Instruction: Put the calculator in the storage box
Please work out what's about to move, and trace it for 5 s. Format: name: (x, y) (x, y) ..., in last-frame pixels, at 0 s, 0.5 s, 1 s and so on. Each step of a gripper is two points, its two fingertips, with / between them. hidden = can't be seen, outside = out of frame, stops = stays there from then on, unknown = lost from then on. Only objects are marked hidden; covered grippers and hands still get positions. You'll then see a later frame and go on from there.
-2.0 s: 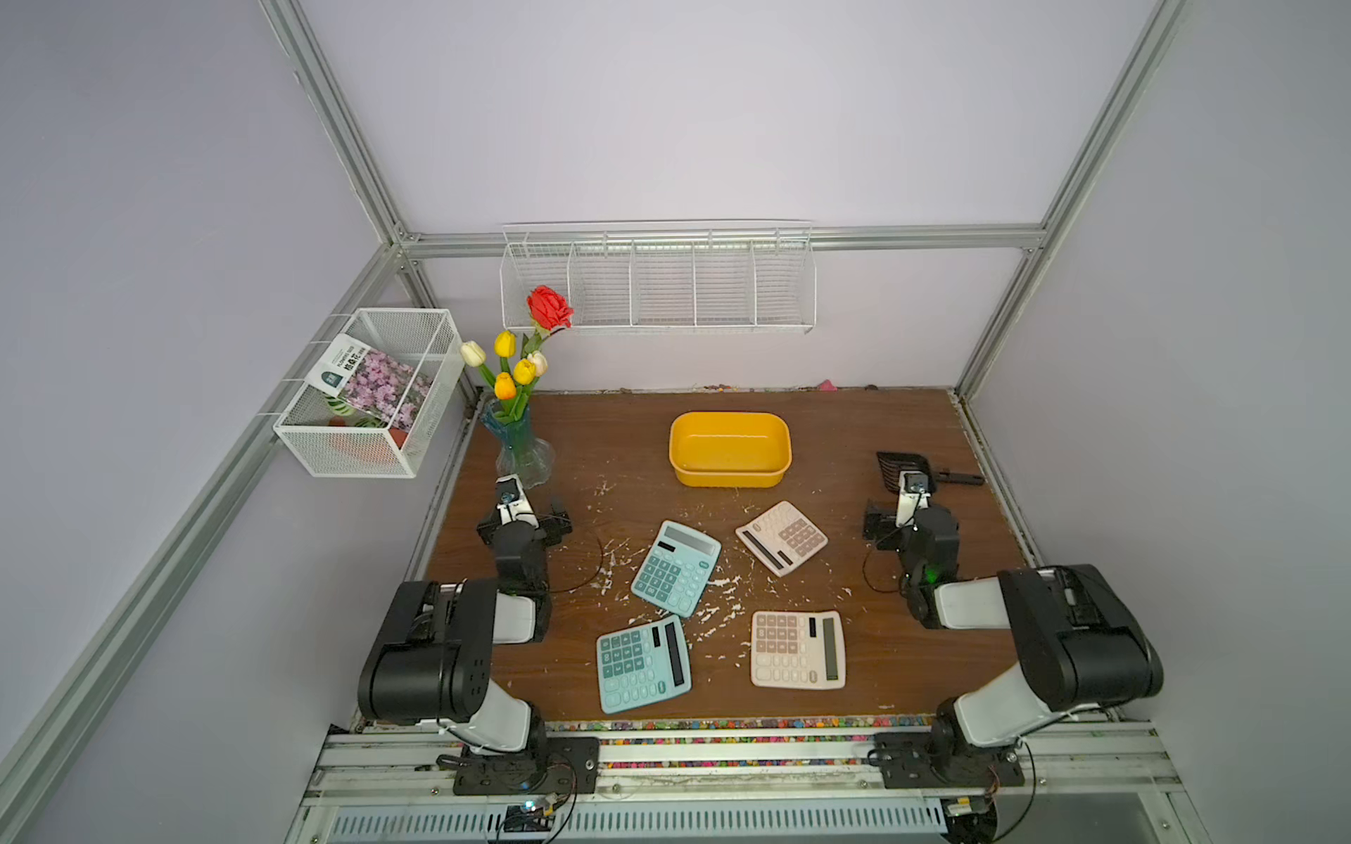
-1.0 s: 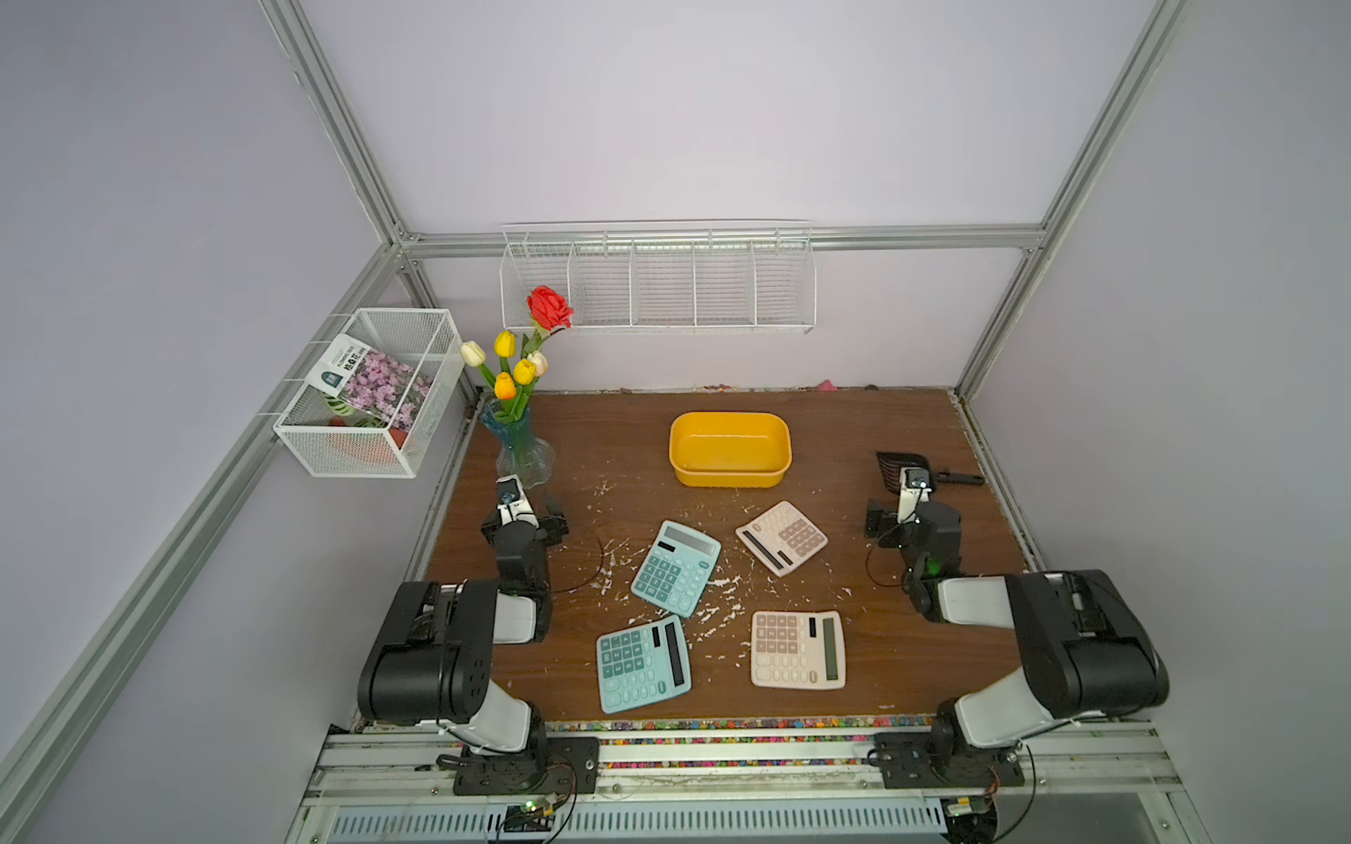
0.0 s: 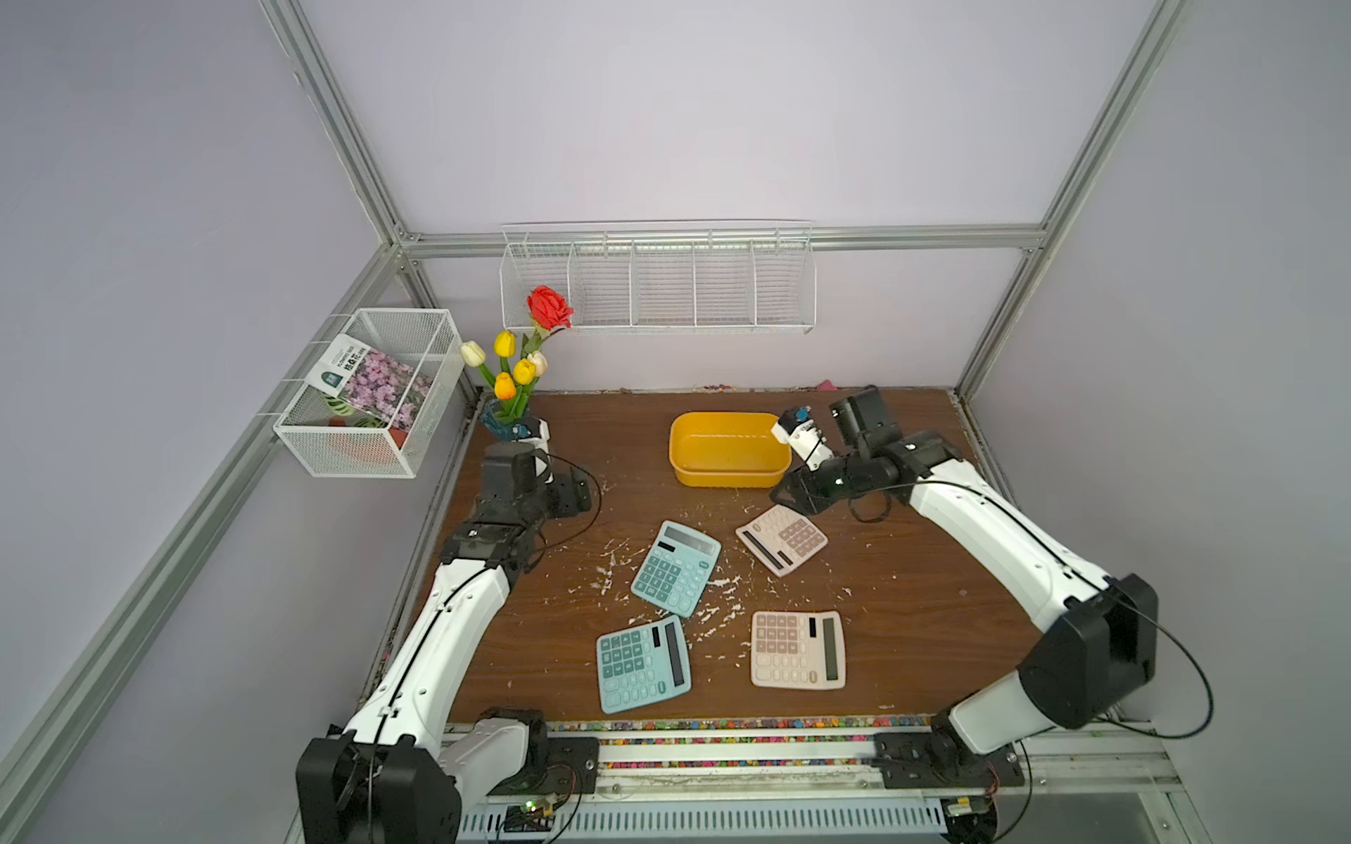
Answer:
light blue calculator: (675, 568) (675, 568) (675, 568) (675, 568) (675, 568) (675, 568) (675, 568) (674, 568) (672, 570) (682, 569) (716, 490)
robot's right gripper: (770, 497)/(784, 489) (718, 515)/(727, 508) (701, 528)/(714, 519) (695, 530)/(708, 518) (686, 532)/(699, 520) (684, 534)/(695, 524) (683, 536)/(692, 527) (684, 538)/(691, 533) (685, 538)/(688, 536) (699, 540)/(701, 539) (745, 468)/(747, 468)

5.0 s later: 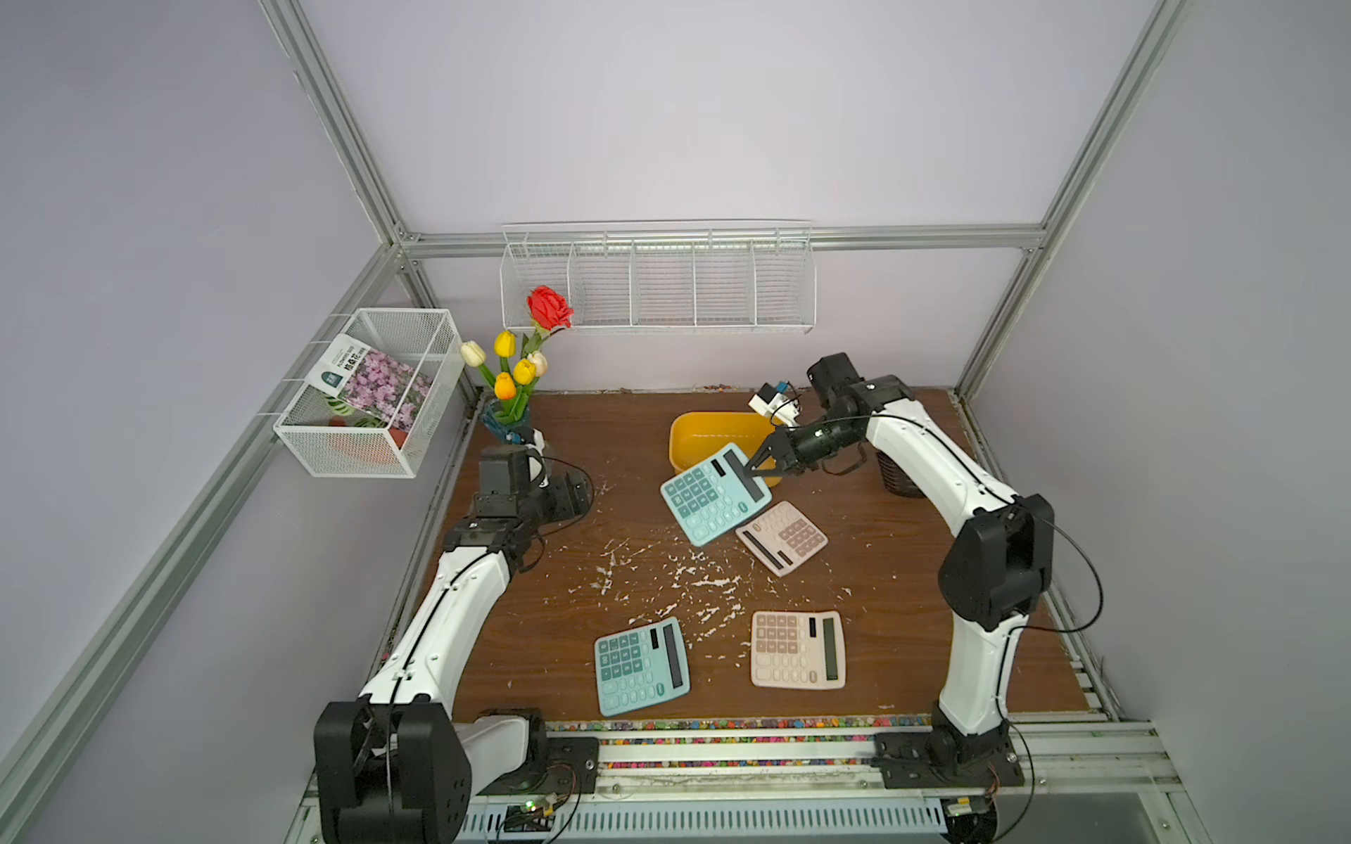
light blue calculator: (716, 494) (716, 439) (721, 441) (726, 436) (735, 441) (741, 449) stops
robot's right gripper: (744, 473)/(746, 473) (745, 426)/(747, 427) (747, 431)/(750, 433) (755, 423)/(758, 425) (761, 430)/(763, 431) (766, 441)/(769, 442) (765, 443)/(772, 447) (766, 442)/(777, 447) (769, 422)/(783, 427) (746, 487)/(760, 492) (686, 593)/(701, 597)

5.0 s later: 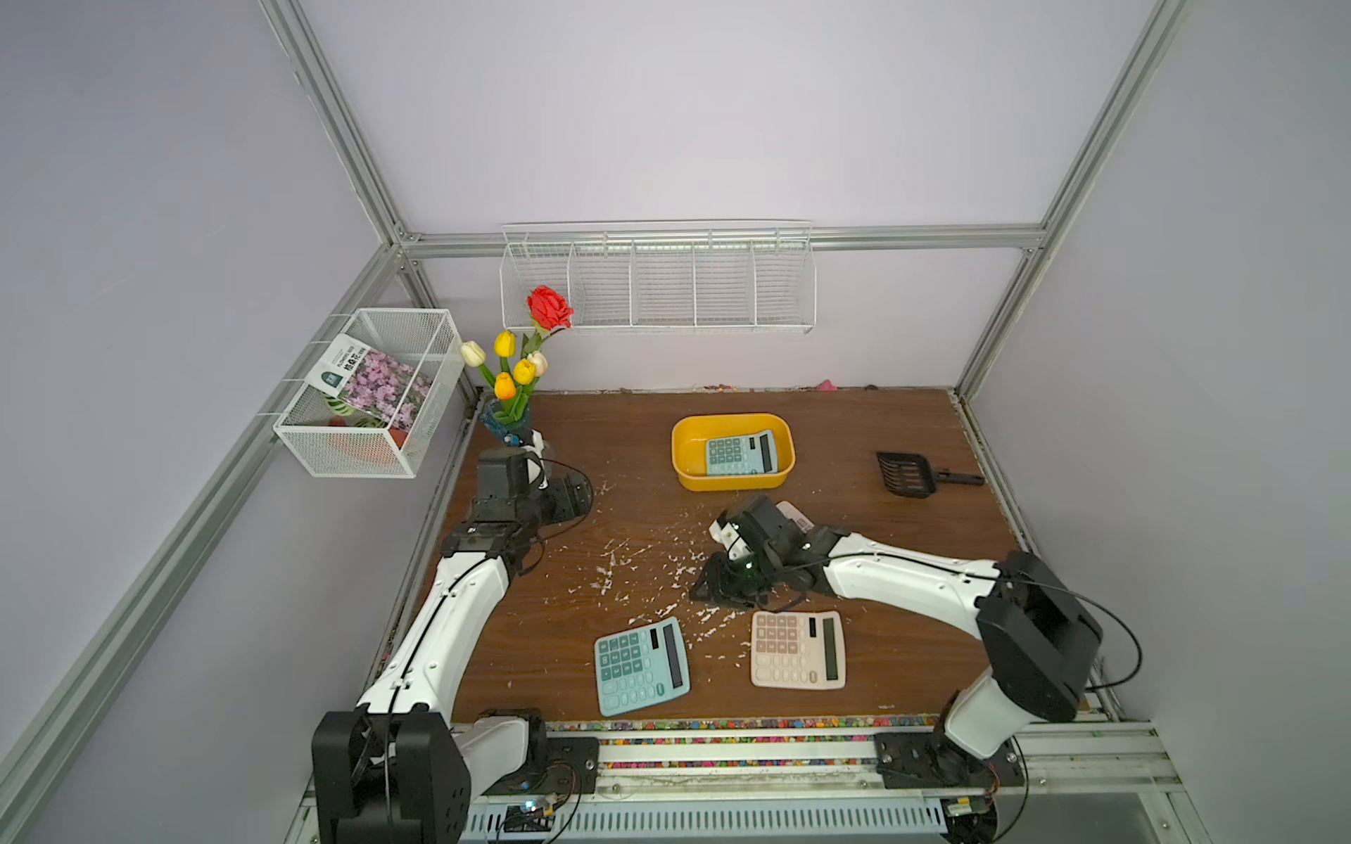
light blue calculator: (642, 665) (642, 665) (642, 665) (642, 665) (639, 666) (636, 663) (651, 639) (709, 543) (731, 490) (729, 466) (727, 442)
robot's right gripper: (687, 593)/(701, 597) (669, 616)/(684, 621) (667, 632)/(681, 636) (669, 643)/(680, 646) (665, 640)/(673, 642) (663, 643)/(670, 646) (679, 629)/(682, 631) (748, 530)/(751, 531) (773, 450)/(776, 451) (761, 429)/(764, 430) (755, 431)/(758, 433)

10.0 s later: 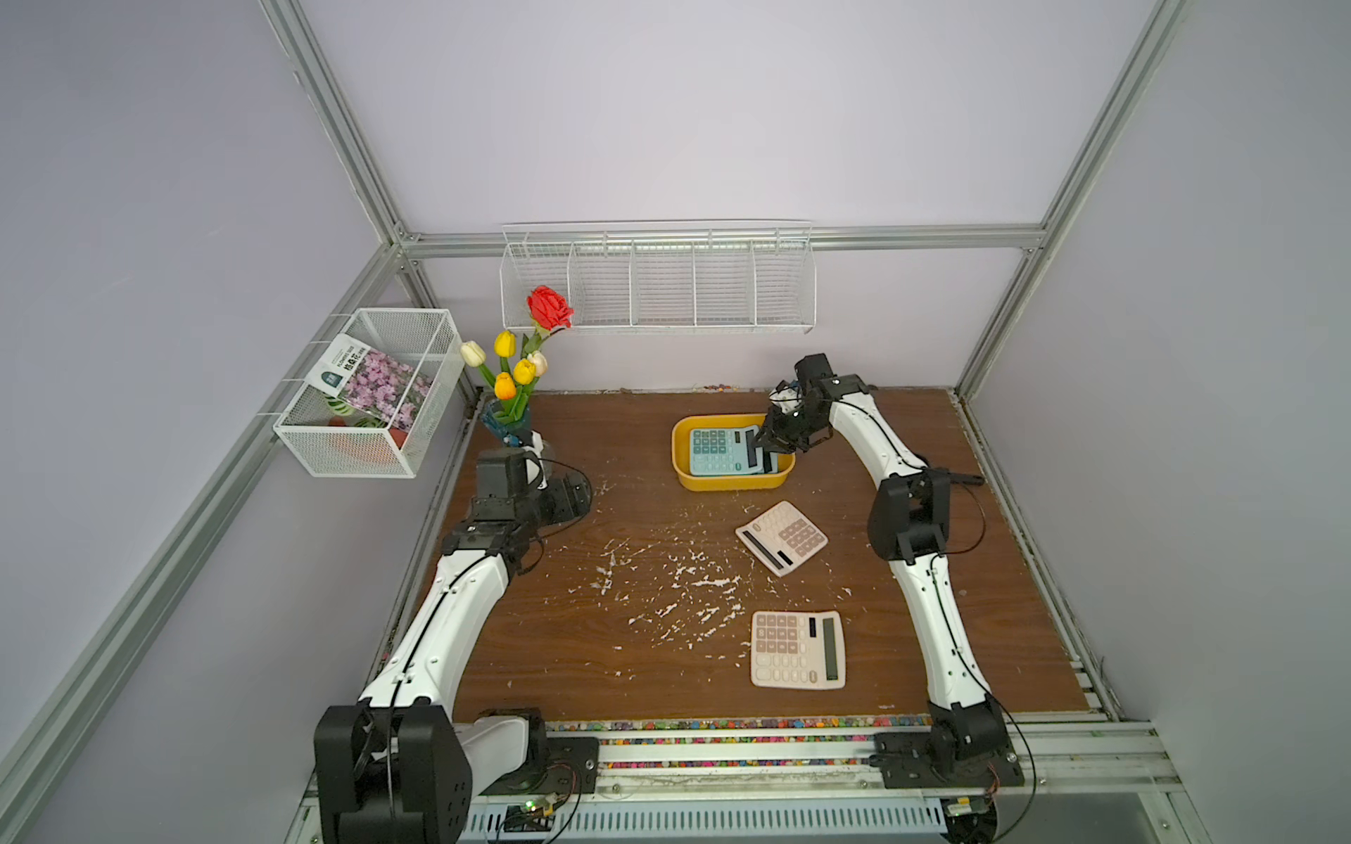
robot's left gripper: (543, 493)/(587, 482) (543, 493)/(587, 482) (543, 493)/(587, 482) (543, 493)/(587, 482) (550, 492)/(593, 482) (555, 493)/(598, 484) (557, 494)/(600, 485) (565, 495)/(607, 487) (678, 531)/(710, 519) (719, 551)/(745, 533) (743, 556)/(763, 539)
robot's right gripper: (753, 442)/(759, 445) (751, 440)/(759, 444) (745, 440)/(754, 444) (749, 428)/(762, 434) (784, 444)/(799, 451) (808, 568)/(823, 576) (817, 620)/(832, 630) (833, 640)/(850, 651) (852, 613)/(870, 626) (856, 596)/(872, 611) (855, 594)/(871, 609)

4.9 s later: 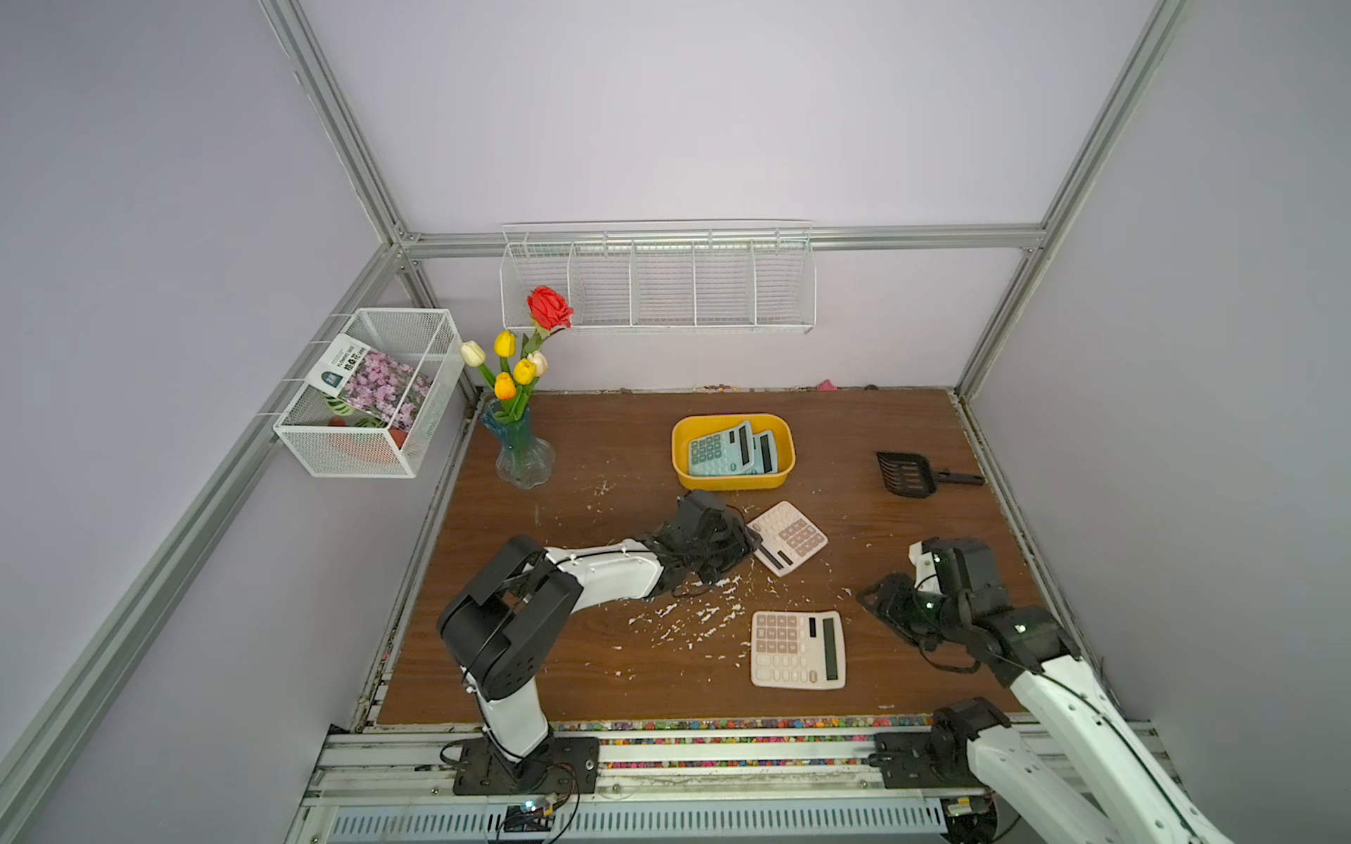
pink calculator: (781, 538) (781, 538) (781, 538) (784, 538) (776, 529) (721, 475) (689, 439) (691, 428) (695, 426) (703, 428) (707, 435)
robot's left gripper: (739, 557)/(760, 540) (754, 557)/(771, 542) (762, 557)/(773, 547) (765, 556)/(770, 551) (760, 550)/(763, 547) (723, 505)/(726, 504) (658, 446)/(661, 445) (663, 417)/(665, 416) (670, 431)/(672, 429) (680, 434)/(682, 432) (683, 440)/(685, 438)
robot's right gripper: (855, 594)/(871, 609) (856, 597)/(872, 611) (857, 597)/(873, 612) (857, 597)/(873, 612) (856, 597)/(872, 612) (849, 582)/(865, 597) (841, 572)/(855, 586) stops

